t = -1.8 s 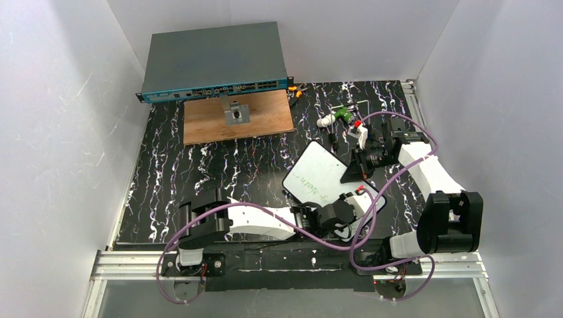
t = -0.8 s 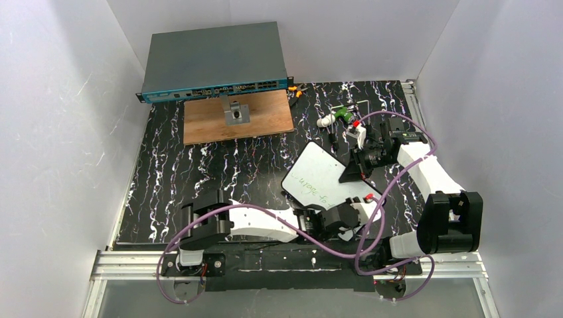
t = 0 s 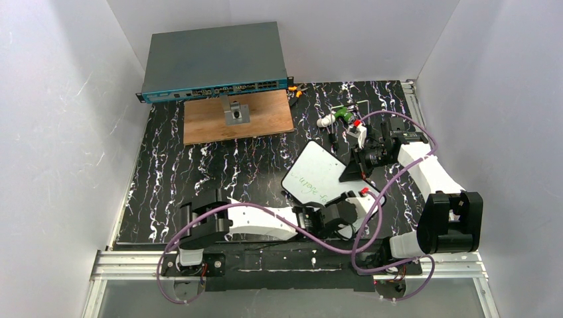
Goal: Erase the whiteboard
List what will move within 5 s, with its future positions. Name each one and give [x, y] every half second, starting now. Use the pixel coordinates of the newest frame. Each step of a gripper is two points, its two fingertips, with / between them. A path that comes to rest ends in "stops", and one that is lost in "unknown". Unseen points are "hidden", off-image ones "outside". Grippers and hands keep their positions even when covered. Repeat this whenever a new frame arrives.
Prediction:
robot's left gripper: [345, 199]/[349, 204] [354, 204]/[357, 209] [365, 204]/[367, 210] [363, 208]/[365, 214] [358, 216]/[361, 222] [346, 220]/[348, 226] [339, 202]/[342, 207] [349, 214]/[352, 220] [340, 207]/[343, 212] [342, 210]/[345, 215] [347, 214]/[350, 219]

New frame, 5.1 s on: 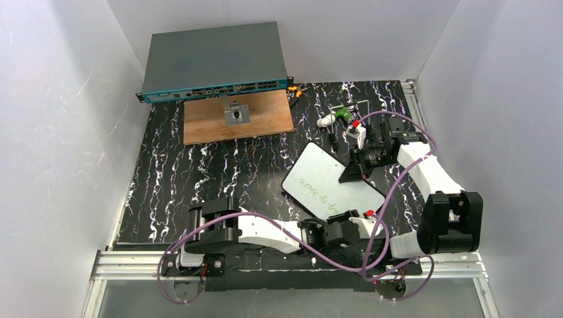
small whiteboard with green writing: [334, 193] [334, 193] [334, 193] [334, 193] [334, 193] [332, 190] [329, 187] [327, 184] stops
robot's left gripper: [347, 214]/[349, 219] [333, 201]/[336, 205] [357, 207]/[360, 213] [363, 204]/[365, 210] [363, 206]/[365, 212] [361, 208]/[363, 213] [354, 206]/[357, 212] [346, 192]/[351, 196] [353, 199]/[358, 203] [347, 209]/[351, 213] [349, 207]/[353, 211]
robot's right gripper: [339, 179]/[339, 179] [340, 178]/[340, 178] [340, 179]/[340, 179] [340, 179]/[340, 179] [340, 179]/[340, 179] [340, 179]/[340, 179] [337, 176]/[337, 176] [332, 169]/[332, 169] [332, 165]/[332, 165] stops

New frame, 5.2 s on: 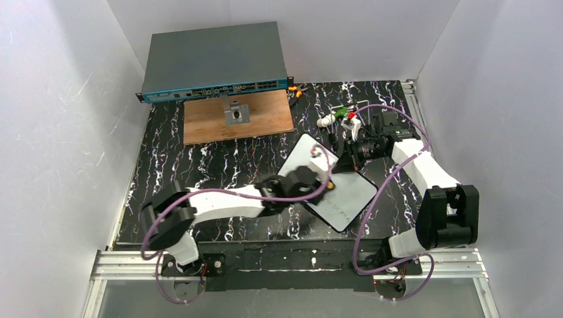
small yellow and black eraser: [330, 185] [296, 176] [287, 176] [289, 176] [288, 183] [300, 169] [301, 171] [301, 173] [302, 175] [293, 168] [291, 173]
robot's left gripper: [324, 186]/[329, 190] [280, 179]/[285, 181] [281, 176]/[286, 178] [284, 178]/[288, 181] [283, 184]/[287, 187] [295, 168]/[299, 171] [287, 185]/[291, 188] [292, 179]/[296, 182] [294, 174]/[298, 177] [286, 168]/[290, 171] [286, 176]/[290, 179]

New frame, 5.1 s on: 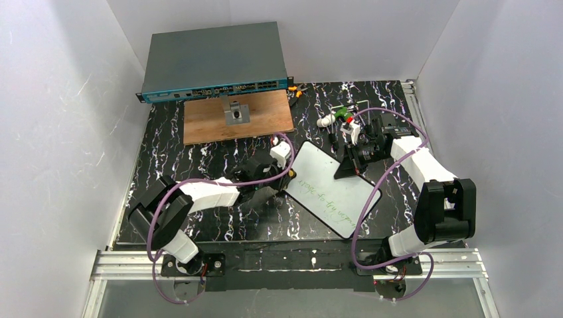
small yellow and black eraser: [291, 174] [290, 185] [299, 176] [297, 184] [299, 181] [300, 176] [298, 184] [303, 174] stops
robot's left gripper: [286, 175]/[290, 178] [285, 186]/[289, 189] [297, 174]/[301, 177] [290, 186]/[294, 190] [290, 182]/[294, 185] [293, 175]/[297, 178] [289, 187]/[293, 191] [297, 172]/[301, 175] [289, 188]/[293, 191] [290, 186]/[294, 189] [297, 179]/[301, 182]

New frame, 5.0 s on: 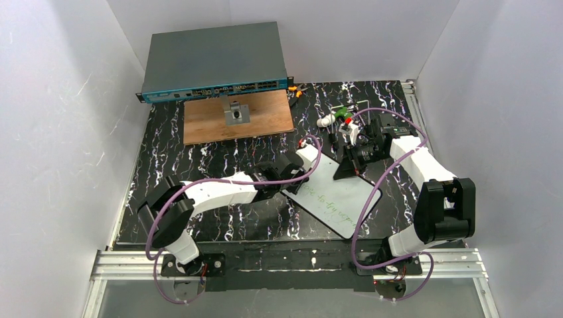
small yellow and black eraser: [305, 177] [299, 189] [303, 185] [304, 185] [304, 188] [308, 182] [304, 190] [304, 192] [307, 189] stops
robot's left gripper: [297, 177]/[301, 181] [289, 193]/[293, 196] [298, 182]/[302, 185] [296, 187]/[300, 190] [294, 192]/[298, 195] [302, 181]/[306, 185] [294, 196]/[298, 199] [301, 184]/[305, 188] [299, 189]/[303, 192] [295, 194]/[299, 198] [303, 185]/[307, 189]

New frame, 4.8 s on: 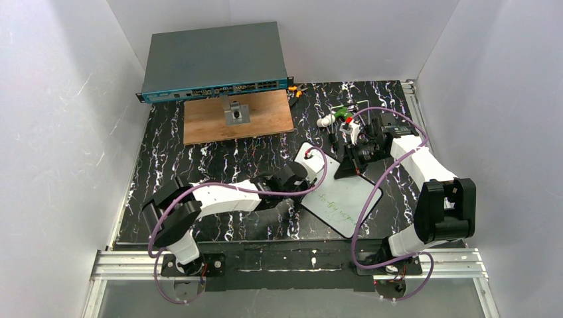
small yellow and black eraser: [311, 184] [309, 196] [308, 200] [310, 191] [308, 191] [304, 194] [305, 192] [307, 195] stops
robot's left gripper: [303, 185]/[307, 189] [301, 191]/[305, 195] [299, 195]/[302, 199] [301, 185]/[305, 189] [303, 188]/[307, 192] [296, 190]/[300, 194] [300, 195]/[304, 199] [298, 188]/[301, 192] [304, 192]/[307, 196] stops

